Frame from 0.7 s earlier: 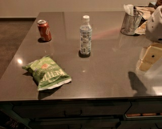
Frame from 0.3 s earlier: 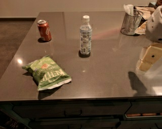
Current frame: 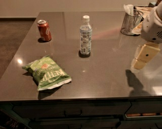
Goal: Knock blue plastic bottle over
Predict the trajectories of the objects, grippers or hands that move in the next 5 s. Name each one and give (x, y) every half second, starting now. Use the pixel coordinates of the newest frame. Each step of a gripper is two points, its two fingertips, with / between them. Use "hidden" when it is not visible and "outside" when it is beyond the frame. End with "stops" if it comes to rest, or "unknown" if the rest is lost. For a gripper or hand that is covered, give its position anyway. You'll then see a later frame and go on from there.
clear plastic bottle with blue label: (86, 37) (86, 37) (86, 37) (86, 37) (86, 37) (86, 37) (86, 37) (86, 36) (90, 33) (95, 31) (98, 35)
robot gripper: (135, 71)/(133, 62) (120, 66)/(119, 58) (105, 58)/(106, 51) (92, 49)/(96, 43) (83, 43)/(88, 37) (77, 42)/(84, 36) (73, 40)/(80, 35) (75, 37)/(80, 33) (80, 34)/(83, 31) (84, 33)/(87, 30) (88, 38)/(91, 34)

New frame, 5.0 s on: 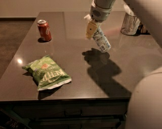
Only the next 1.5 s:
clear plastic bottle with blue label: (98, 35) (99, 38) (99, 40) (98, 43)
robot gripper: (88, 38)/(91, 34) (89, 41)/(92, 37) (89, 44)/(91, 39) (87, 48)/(92, 38)

